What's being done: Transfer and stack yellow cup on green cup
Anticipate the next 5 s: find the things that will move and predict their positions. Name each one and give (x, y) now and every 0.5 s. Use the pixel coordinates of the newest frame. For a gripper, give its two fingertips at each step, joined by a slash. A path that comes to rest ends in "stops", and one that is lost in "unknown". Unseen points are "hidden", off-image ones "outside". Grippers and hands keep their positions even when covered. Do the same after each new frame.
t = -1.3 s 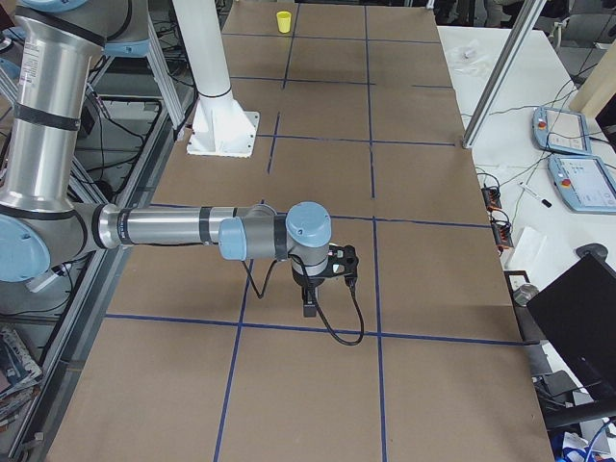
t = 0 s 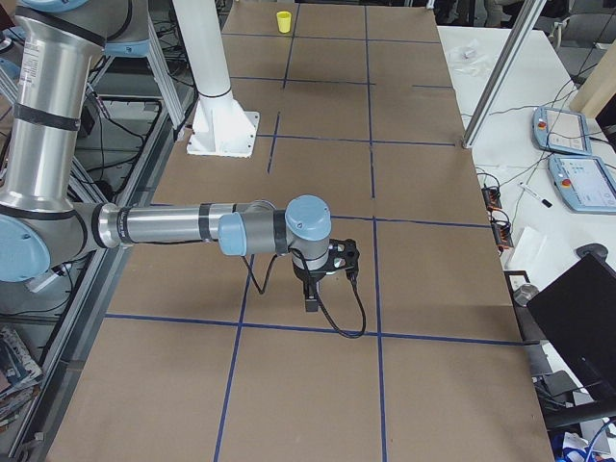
yellow cup: (284, 21) (284, 21) (284, 21) (284, 21) (284, 21) (284, 21) (284, 21) (284, 21) (284, 21) (286, 19) (291, 11)
robot's left gripper: outside outside outside/(334, 11) (316, 6)/(326, 17) (295, 12)/(310, 18) (276, 18)/(292, 20) (273, 21)/(288, 22) (273, 23)/(288, 26) (274, 22)/(289, 24) (277, 19)/(289, 21) (279, 12)/(290, 14)

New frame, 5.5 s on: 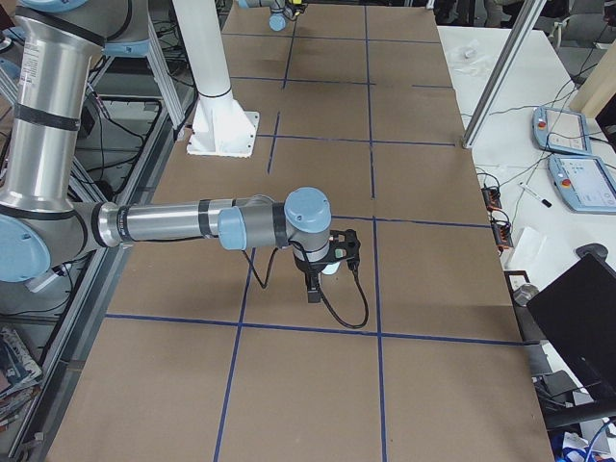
yellow cup: (296, 2) hidden hidden hidden hidden hidden hidden (400, 73) hidden hidden hidden
robot's left gripper: (289, 2)/(300, 4) outside outside outside outside outside (408, 33)/(407, 41) (405, 66)/(405, 75) (406, 81)/(407, 91) (403, 85)/(404, 95) (402, 86)/(402, 97)
robot's right gripper: (313, 264)/(315, 296) (313, 264)/(315, 296) (313, 264)/(315, 296) (313, 264)/(315, 296) (315, 261)/(318, 293) (319, 257)/(322, 289) (327, 250)/(331, 282) (345, 228)/(348, 258) (368, 175)/(369, 201) (378, 130)/(378, 153) (399, 102)/(398, 122)

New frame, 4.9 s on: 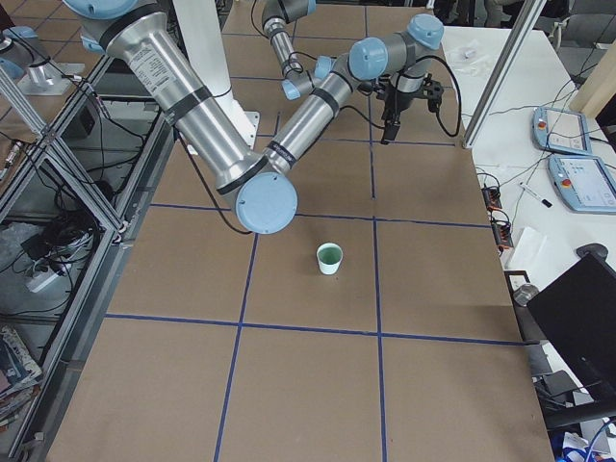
yellow cup: hidden hidden (389, 96) (388, 96) (387, 96) (387, 96) (387, 96) (388, 96) (391, 92) (403, 76) (414, 59)
robot's left gripper: (402, 86)/(403, 96) (401, 87)/(401, 97) (396, 91)/(396, 102) (394, 92)/(394, 103) (393, 92)/(394, 103) (394, 92)/(394, 103) (394, 92)/(394, 103) (393, 92)/(394, 103) (393, 92)/(393, 103) stops
robot's right gripper: (394, 108)/(393, 129) (406, 88)/(405, 105) (408, 76)/(406, 92) (402, 84)/(400, 99) (393, 87)/(393, 101) (390, 91)/(391, 104) (389, 94)/(389, 105) (388, 97)/(388, 101) (389, 96)/(389, 97) (399, 81)/(399, 81) (421, 55)/(421, 55)

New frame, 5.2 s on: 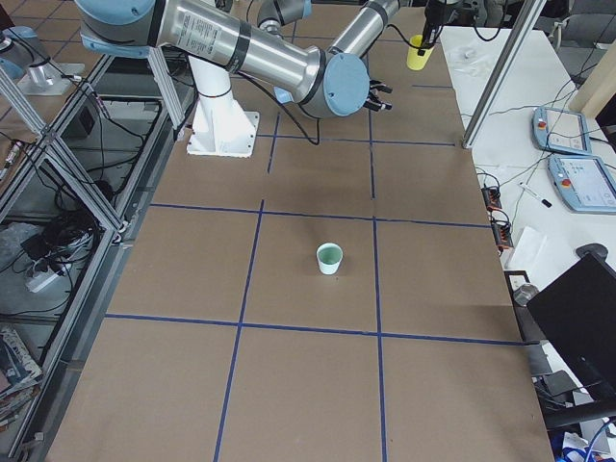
yellow cup: (419, 53) (415, 76) (400, 106) (363, 153) (326, 199) (318, 224) (322, 231) (326, 238) (330, 244) (329, 251) (328, 256)
robot's left gripper: (390, 89)/(390, 105) (407, 73)/(406, 89) (414, 58)/(411, 72) (403, 40)/(400, 53) (381, 33)/(380, 44) (379, 32)/(378, 43) stops
robot's right gripper: (426, 56)/(425, 57) (426, 76)/(426, 76) (402, 108)/(402, 109) (371, 148)/(371, 148) (330, 202)/(330, 203) (321, 230)/(321, 231) (333, 241)/(333, 242) (334, 249)/(335, 250) (334, 250)/(334, 251) (332, 239)/(336, 257) (335, 245)/(339, 274)

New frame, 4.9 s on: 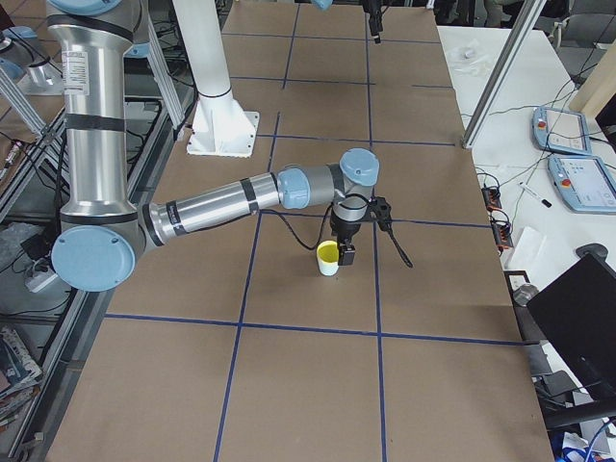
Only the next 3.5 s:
robot's left gripper: (378, 32)/(375, 43) (377, 18)/(371, 29) outside/(356, 7) outside/(335, 1) outside/(331, 0) outside stops
robot's right gripper: (335, 239)/(341, 267) (319, 266)/(321, 298) (311, 273)/(312, 306) stops

